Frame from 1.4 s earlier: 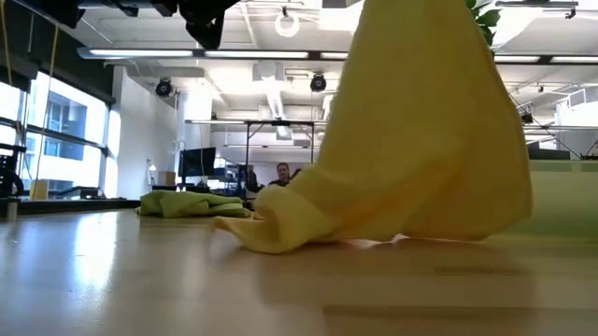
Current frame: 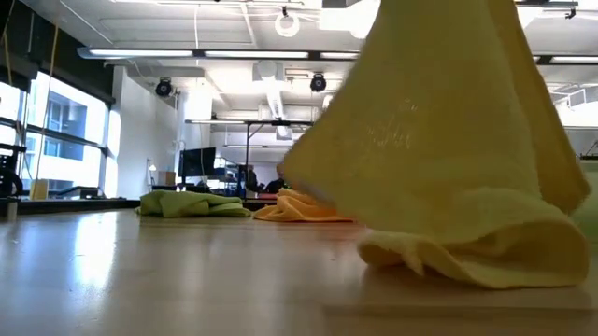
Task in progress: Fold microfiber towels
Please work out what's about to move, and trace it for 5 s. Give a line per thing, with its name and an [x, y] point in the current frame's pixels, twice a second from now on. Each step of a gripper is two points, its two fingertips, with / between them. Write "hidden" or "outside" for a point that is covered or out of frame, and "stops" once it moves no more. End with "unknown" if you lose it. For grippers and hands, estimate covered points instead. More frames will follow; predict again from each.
yellow microfiber towel: [453, 149] [453, 147] [453, 145] [444, 145] [419, 139] [383, 124] [344, 105] [305, 87] [278, 92] [261, 115] [252, 158]
robot's left gripper: outside outside outside [354, 67]/[343, 47] [323, 92]/[321, 87] [216, 48]/[216, 48] [212, 41]/[212, 41] outside [206, 11]/[206, 11] [177, 50]/[177, 50] [58, 116]/[58, 116]
robot's right gripper: outside outside outside outside outside outside outside outside [336, 4]/[336, 4] [350, 66]/[350, 66] [435, 73]/[435, 73]

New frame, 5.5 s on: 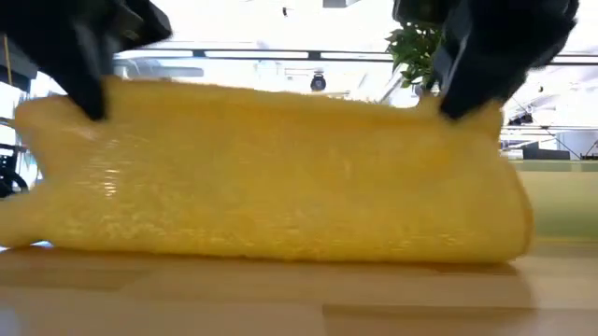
yellow microfiber towel: [271, 177] [266, 198] [260, 206] [260, 215] [262, 226] [260, 228] [252, 236] [243, 245] stops
robot's left gripper: [118, 120]/[118, 120] [184, 141]/[184, 141] [192, 146]/[192, 146] [192, 179]/[191, 181] [202, 176]/[200, 185] [134, 218]/[123, 226] outside [108, 208]/[105, 186] [136, 16]/outside outside outside
robot's right gripper: [452, 122]/[452, 122] [406, 177]/[406, 177] [384, 179]/[383, 180] [388, 180]/[386, 184] [390, 175]/[389, 181] [391, 189]/[400, 198] [377, 193]/[387, 200] [343, 150]/[351, 161] [362, 204]/[377, 212] [380, 216]/[391, 220] [356, 209]/[361, 210]

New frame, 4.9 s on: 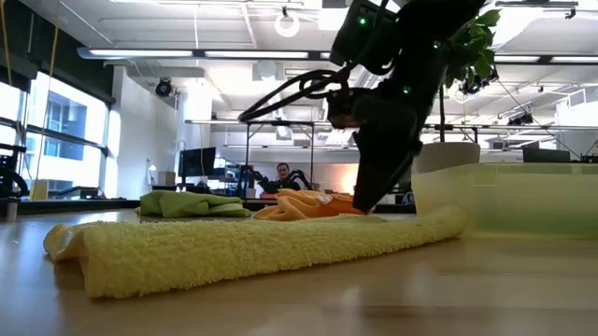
yellow microfiber towel: [243, 245] [233, 245] [222, 245] [222, 245] [222, 245] [222, 245] [243, 242] [288, 230] [331, 206] [331, 192] [318, 194]
robot's right gripper: [355, 208]/[361, 211] [361, 236]/[364, 232] [335, 203]/[341, 199] [353, 218]/[364, 223] [355, 232]/[364, 236] [354, 235]/[364, 237] [362, 236]/[363, 236] [389, 210]/[389, 210] [368, 147]/[368, 147] [340, 131]/[340, 131] [301, 144]/[301, 144]

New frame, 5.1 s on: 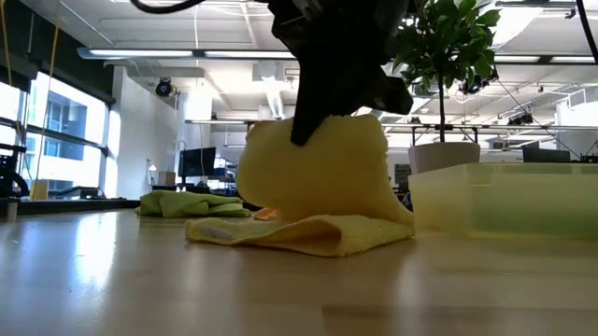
yellow microfiber towel: [316, 194] [299, 225] [299, 225] [299, 225] [301, 225] [317, 209] [356, 152] [423, 152] [483, 170] [527, 188] [542, 194]
robot's right gripper: [299, 143]/[300, 143] [290, 107]/[301, 133] [357, 165]/[324, 168] [357, 242]/[327, 231] [351, 258]/[343, 252] [334, 203]/[334, 203] [353, 79]/[353, 79] [450, 108]/[450, 108] [518, 139]/[518, 139] [579, 158]/[579, 158] [592, 160]/outside

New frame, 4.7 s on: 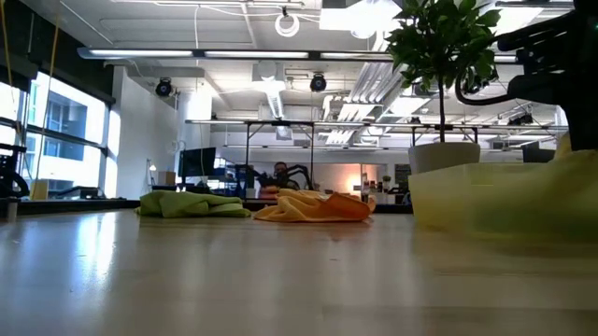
blue microfiber towel: hidden hidden hidden hidden hidden [523, 219] [394, 208] [315, 203] [314, 209] stops
robot's right gripper: [581, 157]/[582, 157] outside outside outside outside [499, 175]/[499, 175] [277, 122]/[277, 122] [271, 105]/[280, 113] [356, 134]/[359, 142] [387, 183]/[380, 182] [388, 219]/[380, 213]

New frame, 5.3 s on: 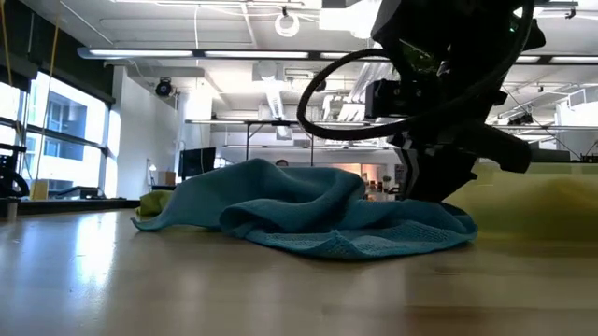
blue microfiber towel: [311, 214] [354, 181] [382, 148] [361, 133] [351, 119] [354, 108] [356, 111] [348, 123] [346, 124] [343, 124] [341, 122]
robot's left gripper: outside outside [301, 4]/outside [326, 14]/outside [289, 72]/[298, 61] [307, 30]/[314, 14] outside outside [299, 9]/outside [277, 33]/[295, 27] [271, 54]/[290, 45]
robot's right gripper: [402, 223]/[402, 223] [399, 99]/[399, 99] outside outside outside outside outside outside outside outside outside

